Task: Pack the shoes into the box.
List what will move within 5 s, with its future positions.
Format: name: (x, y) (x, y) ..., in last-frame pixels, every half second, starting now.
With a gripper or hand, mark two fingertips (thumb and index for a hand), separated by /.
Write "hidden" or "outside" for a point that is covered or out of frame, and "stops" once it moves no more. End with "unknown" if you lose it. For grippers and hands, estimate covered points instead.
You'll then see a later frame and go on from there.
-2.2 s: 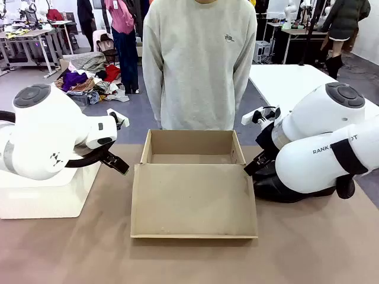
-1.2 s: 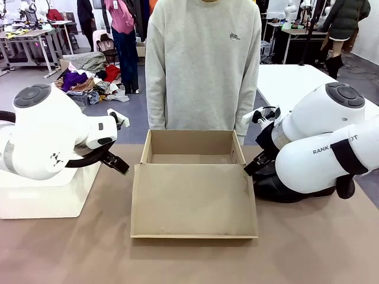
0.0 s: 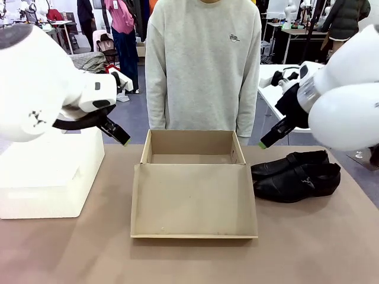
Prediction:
white tissue paper sheet: (43, 157) (43, 157) (43, 157) (43, 157) (43, 157) (43, 157) (44, 148) (47, 123) (118, 52) (192, 95) (194, 162)
hand on the left: outside outside outside outside outside (93, 124)/(84, 133) (54, 145)/(41, 156) outside outside (135, 78)/(142, 88) (160, 125)/(159, 130)
hand on the right: outside outside outside outside outside outside (234, 136)/(236, 142) (220, 121)/(219, 127) (161, 62)/(158, 79) (234, 99)/(229, 108) (229, 122)/(231, 133)
robot's left gripper: (127, 143)/(107, 128) (119, 130)/(98, 115) (117, 115)/(102, 99) (108, 106)/(96, 92) (106, 103)/(95, 89) stops
robot's right gripper: (281, 131)/(262, 145) (283, 124)/(266, 140) (277, 112)/(266, 129) (273, 109)/(267, 126) (272, 106)/(267, 123) (273, 107)/(267, 123) (274, 107)/(269, 124) (287, 107)/(290, 126) (305, 109)/(313, 129) (309, 122)/(317, 140) (308, 122)/(316, 140)

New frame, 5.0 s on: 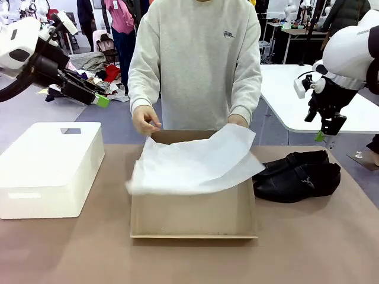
white tissue paper sheet: (194, 162) (203, 127) (203, 131) (202, 141) (200, 153) (198, 159) (194, 161) (197, 167) (198, 174) stops
hand on the left: (160, 125)/(159, 130) (168, 92)/(180, 111) (202, 97)/(220, 94) (207, 98)/(221, 95) (205, 99)/(213, 101) (194, 69)/(202, 72) (212, 98)/(219, 102) (183, 110)/(182, 118) (173, 176)/(158, 194) (155, 172)/(143, 181) (178, 150)/(174, 160)
hand on the right: (229, 122)/(231, 133) (214, 90)/(213, 95) (225, 100)/(223, 106) (222, 105)/(221, 111) (216, 109)/(217, 115) (229, 161)/(227, 168) (220, 150)/(224, 160) (212, 149)/(218, 158) (201, 160)/(210, 166) (187, 159)/(195, 167) (198, 159)/(206, 164)
robot's right gripper: (308, 122)/(316, 140) (307, 123)/(316, 141) (306, 129)/(315, 146) (307, 135)/(315, 152) (305, 134)/(312, 151) (303, 138)/(311, 154) (301, 144)/(308, 159) (299, 149)/(307, 164) (300, 155)/(306, 165) (301, 157)/(303, 160) (302, 158)/(302, 158)

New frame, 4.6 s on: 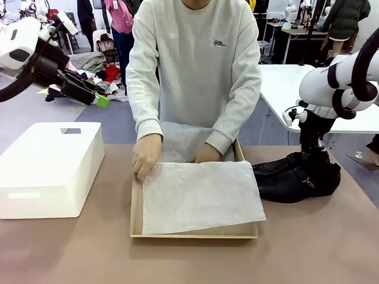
black leather shoe: (291, 166) (291, 165) (295, 155) (299, 146) (306, 132) (304, 115) (284, 107) (275, 105) (266, 105) (235, 109) (213, 120)
hand on the left: (153, 170)/(142, 179) (185, 146)/(182, 156) (177, 141)/(175, 151) (170, 137)/(168, 146) (158, 110)/(155, 118) (155, 122)/(150, 128) outside outside outside outside outside
hand on the right: (189, 160)/(197, 169) (200, 159)/(208, 163) (204, 150)/(211, 155) (208, 142)/(214, 146) (224, 122)/(233, 128) (241, 138)/(248, 140) outside outside outside outside outside
robot's right gripper: (302, 158)/(303, 159) (302, 156)/(303, 157) (309, 139)/(309, 140) (312, 136)/(312, 136) (320, 123)/(320, 123) (319, 104)/(319, 104) (292, 94)/(292, 95) (289, 95)/(289, 95) (283, 95)/(283, 95) (246, 99)/(246, 99) (226, 110)/(226, 111)

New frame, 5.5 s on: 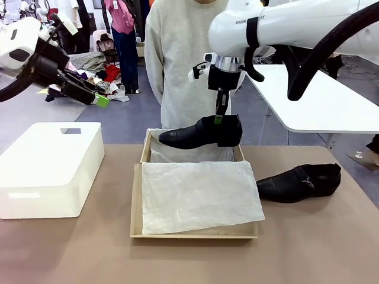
black leather shoe: (203, 133) (197, 142) (196, 149) (195, 154) (196, 159) (197, 163) (197, 163) (197, 163) (197, 163) (197, 163) (196, 159)
hand on the right: outside outside outside outside outside outside outside outside (240, 143)/(245, 149) (229, 139)/(232, 145) (214, 132)/(216, 140)
robot's right gripper: (218, 123)/(218, 123) (213, 132)/(213, 132) (209, 140)/(209, 140) (210, 145)/(210, 146) (211, 149)/(211, 150) (212, 135)/(212, 142) (215, 113)/(217, 125) (223, 110)/(225, 121) (258, 100)/(264, 113) (295, 112)/(303, 128) (300, 123)/(308, 139)

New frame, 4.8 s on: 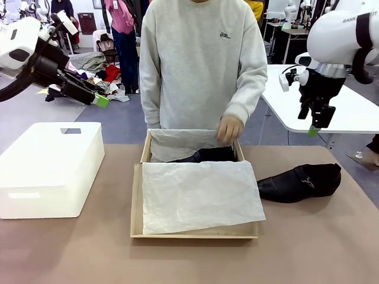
white tissue paper sheet: (198, 180) (198, 180) (198, 180) (198, 180) (198, 180) (198, 180) (199, 176) (198, 173) (199, 184) stops
black leather shoe: (197, 163) (195, 153) (193, 146) (194, 149) (194, 152) stops
hand on the left: outside outside (180, 140)/(182, 155) (181, 141)/(182, 156) (183, 141)/(182, 157) (160, 127)/(153, 141) (158, 126)/(149, 140) (166, 118)/(162, 128) (167, 139)/(176, 148) (187, 146)/(180, 161) (181, 136)/(177, 149)
hand on the right: (217, 135)/(219, 142) (208, 128)/(210, 136) (201, 125)/(203, 133) (203, 136)/(203, 145) (206, 147)/(204, 157) (219, 127)/(229, 140) (223, 116)/(230, 125) (231, 113)/(227, 121) (230, 137)/(218, 147) (203, 152)/(209, 162) (212, 145)/(219, 155)
robot's right gripper: (302, 121)/(310, 136) (299, 124)/(307, 139) (300, 123)/(307, 139) (303, 126)/(311, 141) (310, 136)/(318, 153) (311, 145)/(319, 161) (313, 150)/(321, 166) (312, 155)/(320, 171) (309, 159)/(316, 174) (308, 167)/(314, 181) (311, 174)/(314, 180)

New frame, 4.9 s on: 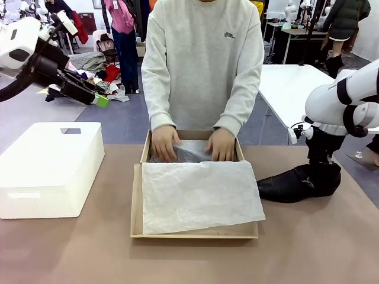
black leather shoe: (298, 183) (299, 182) (299, 180) (302, 158) (306, 135) (302, 129) (298, 123) (281, 113) (264, 108) (257, 109) (257, 109)
hand on the left: (181, 144)/(176, 159) (180, 104)/(179, 111) (166, 127)/(162, 133) outside outside outside outside outside outside outside outside
hand on the right: (206, 150)/(214, 161) (236, 124)/(238, 131) (245, 142)/(248, 144) outside outside outside outside outside outside outside outside
robot's right gripper: (310, 173)/(314, 181) (312, 176)/(313, 177) (313, 174)/(314, 174) (328, 149)/(328, 149) (323, 137)/(323, 138) (323, 139)/(323, 139) (318, 130)/(317, 131) (300, 117)/(299, 116) (276, 109)/(275, 109) (271, 113)/(270, 113) (271, 114)/(270, 113)

